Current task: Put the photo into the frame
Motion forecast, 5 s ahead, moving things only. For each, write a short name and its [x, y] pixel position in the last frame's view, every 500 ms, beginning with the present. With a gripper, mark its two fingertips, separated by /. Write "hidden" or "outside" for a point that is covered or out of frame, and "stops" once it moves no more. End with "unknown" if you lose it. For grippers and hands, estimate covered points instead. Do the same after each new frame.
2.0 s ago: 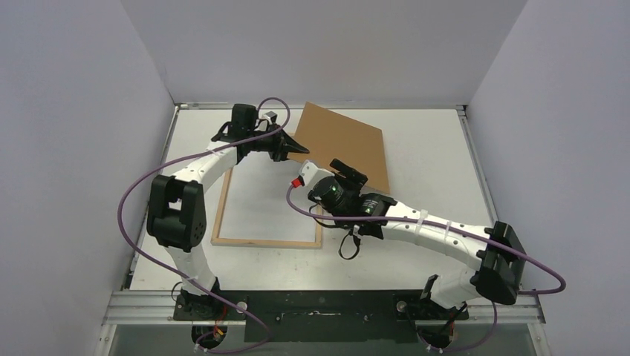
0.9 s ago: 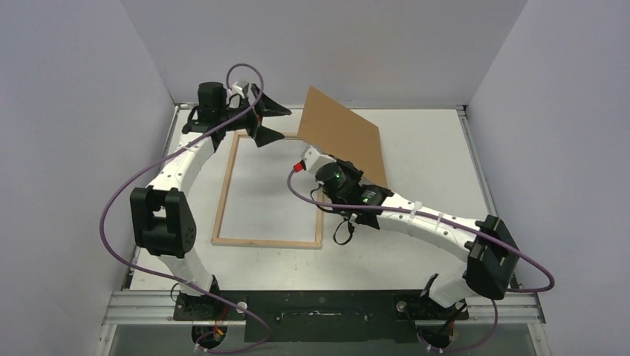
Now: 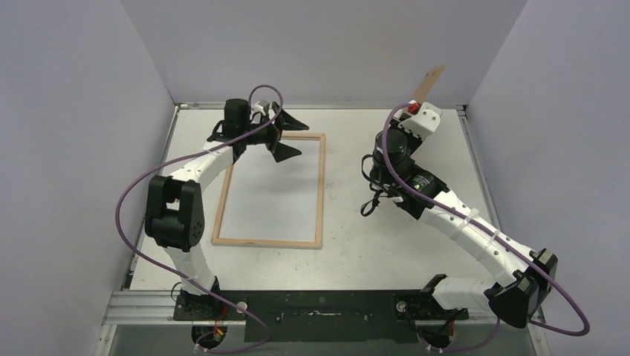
brown backing board: [406, 116] [392, 127] [396, 127] [397, 127] [397, 128] [396, 127] [381, 121] [344, 109] [339, 118] [327, 107] [316, 100]
robot's left gripper: [302, 151]/[308, 128] [331, 153]/[331, 127] [333, 162]/[331, 137] [339, 169]/[338, 145] [346, 156]/[345, 140] [351, 146]/[350, 143] [346, 125]/[346, 125] [313, 104]/[313, 104] [303, 112]/[303, 112] [277, 98]/[277, 98] [270, 92]/[270, 92]
robot's right gripper: [404, 123]/[404, 123] [409, 118]/[410, 119] [416, 120]/[416, 120] [417, 120]/[417, 121] [416, 124]/[416, 124] [415, 127]/[415, 127] [415, 132]/[418, 140] [414, 144]/[425, 165] [399, 128]/[424, 146] [382, 111]/[400, 123] [384, 102]/[398, 114]

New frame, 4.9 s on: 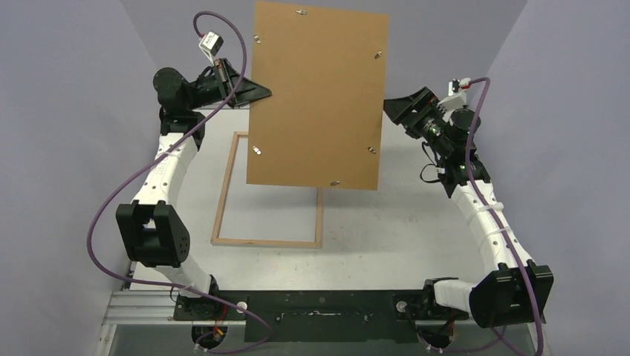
brown backing board: [317, 97] [313, 101] [314, 99] [314, 102] [317, 123] [315, 143] [315, 150] [311, 160] [308, 170] [305, 177] [304, 179]
wooden picture frame: [273, 189] [273, 189] [273, 189] [273, 189] [273, 189] [274, 189] [282, 187] [290, 187] [299, 187] [304, 187] [304, 187]
robot's left gripper: [270, 92]/[270, 92] [267, 91]/[267, 91] [266, 89]/[266, 89] [260, 84]/[259, 82] [214, 132]/[221, 115] [213, 188]/[227, 172] [235, 189]/[241, 182] [252, 188]/[257, 183] stops
robot's right gripper: [382, 101]/[395, 112] [389, 97]/[402, 107] [363, 97]/[364, 102] [355, 99]/[355, 99] [348, 119]/[348, 119] [344, 132]/[344, 132] [343, 139]/[343, 139] [340, 158]/[340, 158] [333, 162]/[333, 162] [327, 164]/[328, 165] [326, 167]/[327, 167]

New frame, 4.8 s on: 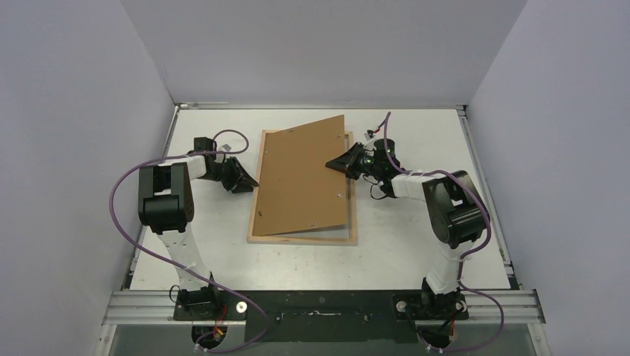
robot's right gripper: [326, 165]/[326, 166] [327, 171]/[331, 175] [327, 176]/[335, 181] [324, 176]/[339, 183] [336, 177]/[357, 181] [345, 180]/[362, 183] [339, 198]/[357, 198] [341, 210]/[357, 207] [343, 211]/[355, 208] stops

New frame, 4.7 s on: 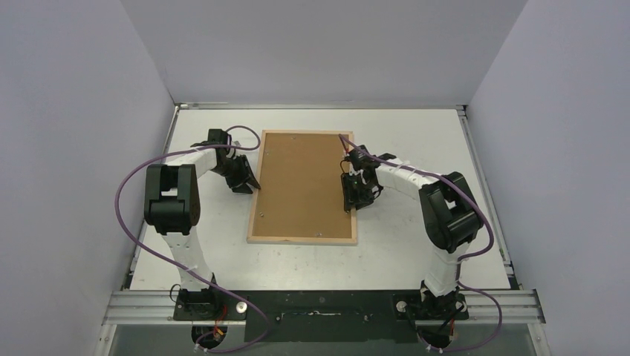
robot's right gripper: [346, 209]/[354, 209] [348, 210]/[353, 209] [350, 209]/[354, 208] [347, 166]/[365, 169] [340, 152]/[359, 158] [339, 153]/[357, 158] [342, 154]/[352, 155] [345, 154]/[352, 155] [347, 155]/[351, 156] [343, 157]/[354, 158] [329, 152]/[337, 154]

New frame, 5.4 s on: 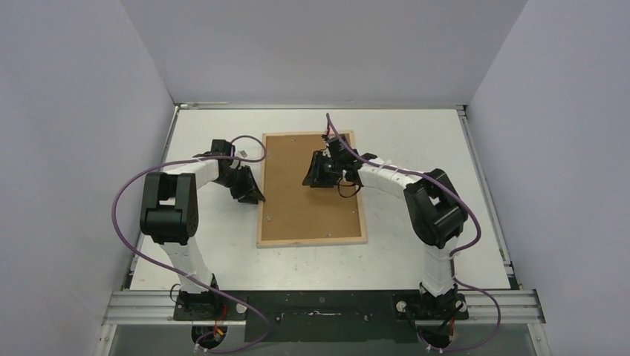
robot's right gripper: [303, 184]/[308, 185] [282, 220]/[287, 220] [278, 219]/[283, 219] [278, 220]/[282, 220] [273, 228]/[277, 227] [270, 226]/[275, 225] [266, 225]/[272, 224] [273, 222]/[281, 220] [268, 221]/[278, 218] [262, 223]/[271, 220] [262, 223]/[270, 221]

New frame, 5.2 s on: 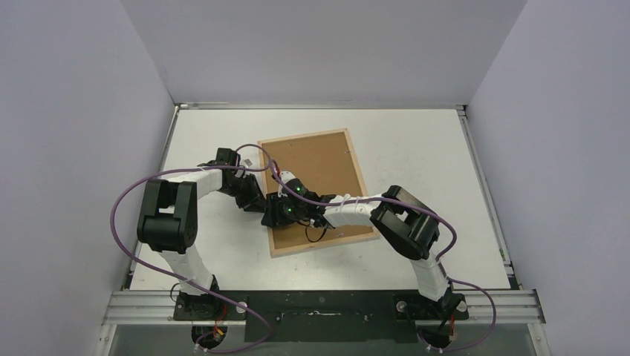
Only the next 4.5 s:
brown backing board: [318, 192] [318, 192] [318, 192] [319, 192] [321, 192] [324, 195] [327, 197] stops
wooden picture frame: [318, 193] [318, 193] [318, 193] [319, 193] [321, 193] [324, 196] [327, 198] stops
robot's left gripper: [267, 210]/[270, 209] [267, 210]/[270, 209] [264, 205]/[270, 201] [262, 185]/[268, 180] [271, 181]/[272, 180] [276, 189]/[278, 188] stops
robot's right gripper: [263, 223]/[270, 221] [264, 224]/[271, 222] [271, 210]/[281, 208] [282, 167]/[290, 167] [281, 169]/[289, 169] [278, 166]/[285, 168] [271, 165]/[277, 166] [268, 166]/[273, 167] [269, 167]/[273, 168] [279, 153]/[287, 155]

